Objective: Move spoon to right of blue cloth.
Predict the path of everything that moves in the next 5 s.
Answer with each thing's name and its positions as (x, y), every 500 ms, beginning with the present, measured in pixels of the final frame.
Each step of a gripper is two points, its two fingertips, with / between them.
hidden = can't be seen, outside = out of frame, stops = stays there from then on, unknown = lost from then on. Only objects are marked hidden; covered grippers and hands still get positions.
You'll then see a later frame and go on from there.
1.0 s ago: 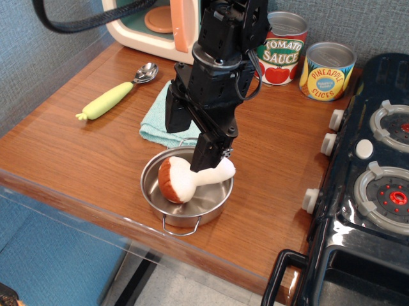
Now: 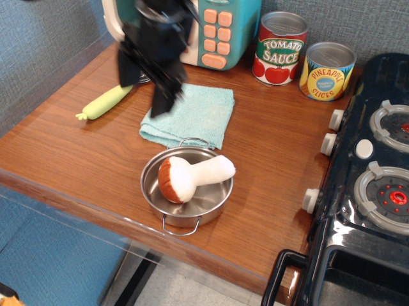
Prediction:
spoon with yellow-green handle: (118, 93) (118, 93) (118, 93) (111, 93) (104, 92) (106, 90) (171, 66) (238, 100) (305, 135) (294, 135) (276, 134)
black robot gripper: (127, 85)/(157, 115) (92, 76)/(124, 99) (79, 83)/(111, 101) (86, 89)/(111, 102) (93, 95)/(110, 104) (96, 91)/(114, 101) (165, 65)/(183, 76) (228, 102)/(248, 113) (292, 139)/(313, 150) (281, 139)/(302, 150) (263, 136)/(283, 148)

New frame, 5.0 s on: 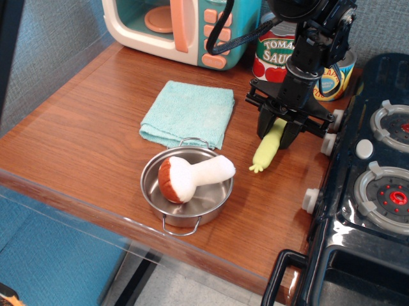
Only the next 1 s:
black robot gripper: (263, 136)/(283, 148) (254, 128)/(283, 142) (246, 105)/(289, 122)

